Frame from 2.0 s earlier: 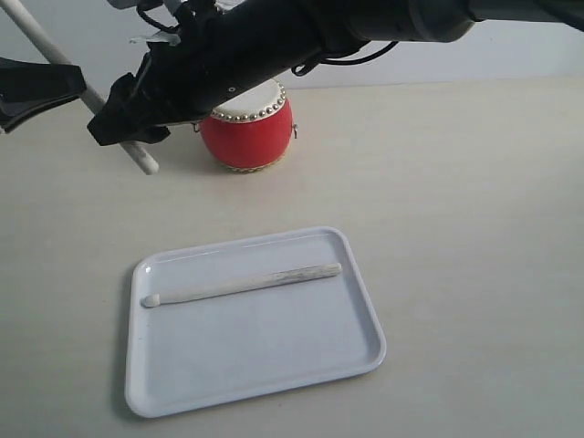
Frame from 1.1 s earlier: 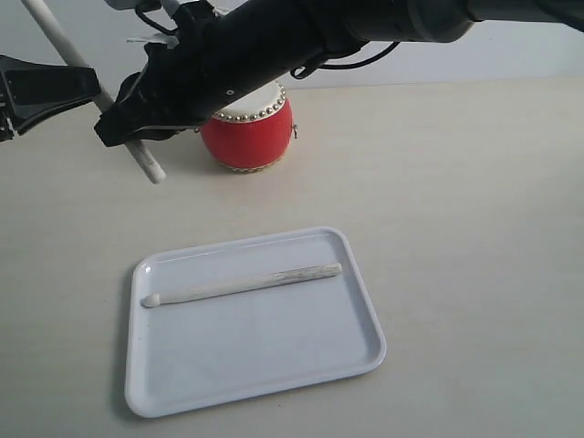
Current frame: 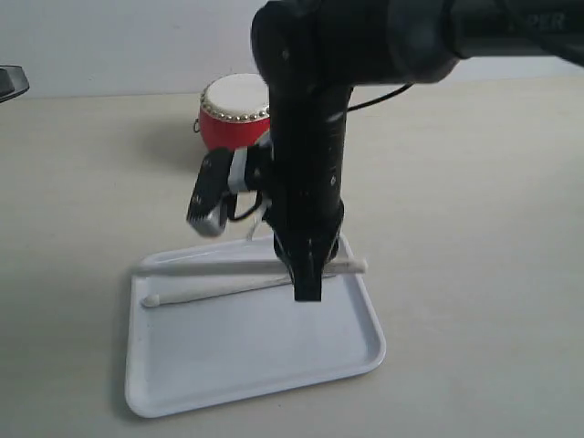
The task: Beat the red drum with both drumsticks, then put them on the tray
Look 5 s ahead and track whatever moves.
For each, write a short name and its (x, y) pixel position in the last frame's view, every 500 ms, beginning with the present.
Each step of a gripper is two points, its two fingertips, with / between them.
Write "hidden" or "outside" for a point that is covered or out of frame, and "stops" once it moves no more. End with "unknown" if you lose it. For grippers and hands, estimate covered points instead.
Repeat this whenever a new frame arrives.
pale wooden drumstick: (253, 267) (254, 323) (251, 334) (252, 345) (254, 355) (257, 366) stops
robot's left gripper: (29, 78)/(29, 78) (31, 73)/(31, 73) (32, 73)/(32, 73) (32, 75)/(33, 75) (37, 85)/(37, 85) (63, 109)/(63, 110) (54, 138)/(54, 138) outside outside outside outside
robot's right gripper: (304, 282)/(304, 269) (314, 332)/(310, 317) (307, 347)/(303, 333) (302, 352)/(293, 316) (266, 284)/(265, 240) (316, 157)/(317, 157) (394, 96)/(395, 96) (398, 86)/(399, 86) stops

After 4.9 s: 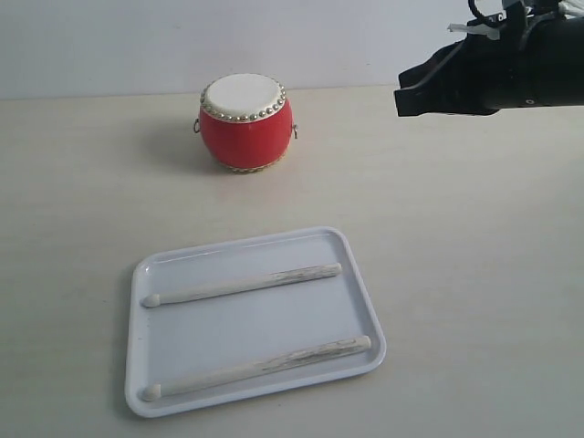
robot's right gripper: (399, 85)/(399, 85) (399, 85)/(399, 85) (399, 85)/(399, 85) (399, 85)/(399, 85) (399, 85)/(399, 85) (484, 49)/(484, 49) outside outside outside outside outside

